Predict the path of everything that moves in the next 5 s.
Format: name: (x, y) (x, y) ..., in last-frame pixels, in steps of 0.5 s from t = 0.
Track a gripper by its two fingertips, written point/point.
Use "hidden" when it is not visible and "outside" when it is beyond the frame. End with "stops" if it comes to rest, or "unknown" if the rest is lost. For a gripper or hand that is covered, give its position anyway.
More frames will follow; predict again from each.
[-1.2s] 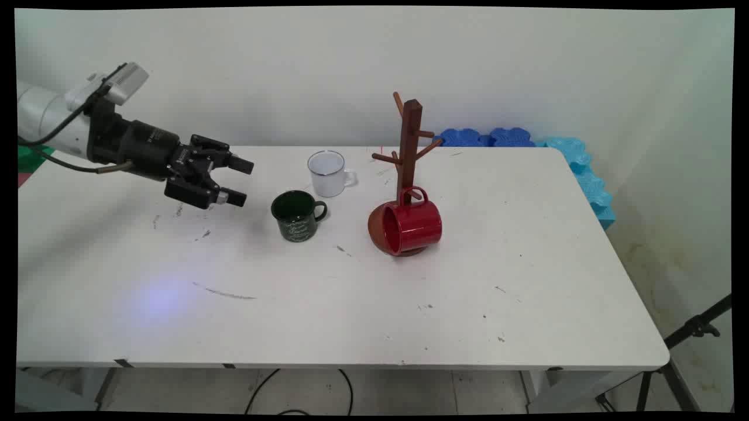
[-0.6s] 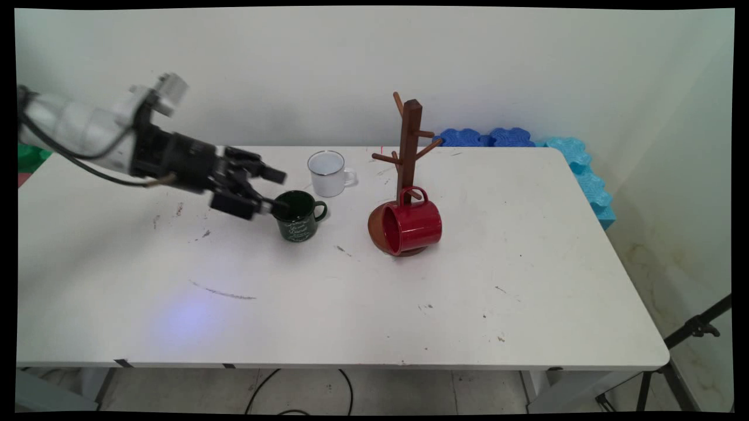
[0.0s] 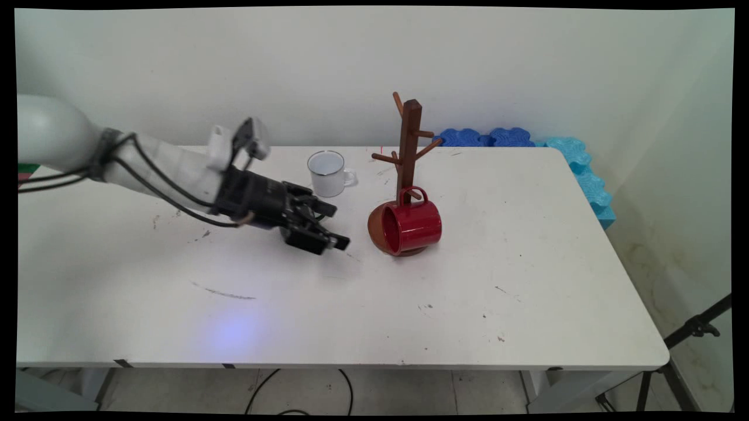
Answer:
black robot gripper: (348, 243)/(336, 210) (376, 249)/(358, 218) (398, 251)/(377, 221) (412, 249)/(391, 221) (422, 251)/(401, 223) (425, 249)/(410, 227) (425, 243)/(418, 234) (424, 241)/(420, 236) (424, 243)/(421, 238) (422, 250)/(418, 244) (412, 257)/(410, 251)

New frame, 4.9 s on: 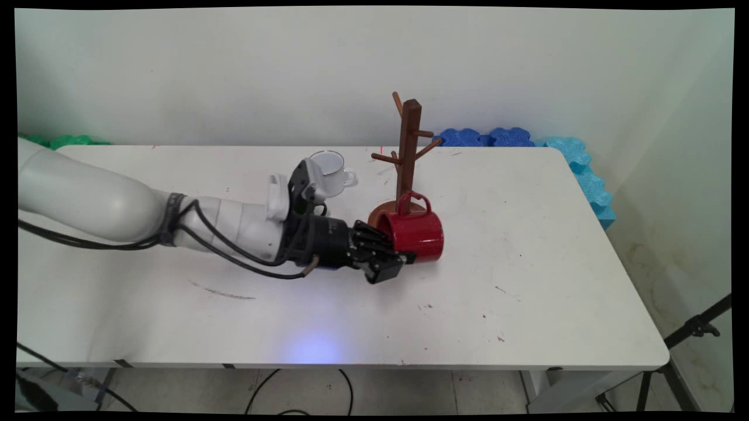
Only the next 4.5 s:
red mug: (411, 235) (389, 234) (368, 232) (347, 231) (327, 230) (309, 236) (293, 244) (284, 253) (285, 262) (290, 268)
black robot gripper: (415, 257)/(413, 251) (391, 257)/(389, 251) (366, 256)/(366, 250) (342, 255)/(342, 248) (319, 252)/(321, 245) (301, 258)/(302, 251) (284, 265)/(286, 258) (276, 275)/(278, 268) (278, 284)/(279, 277) (282, 290)/(283, 283)

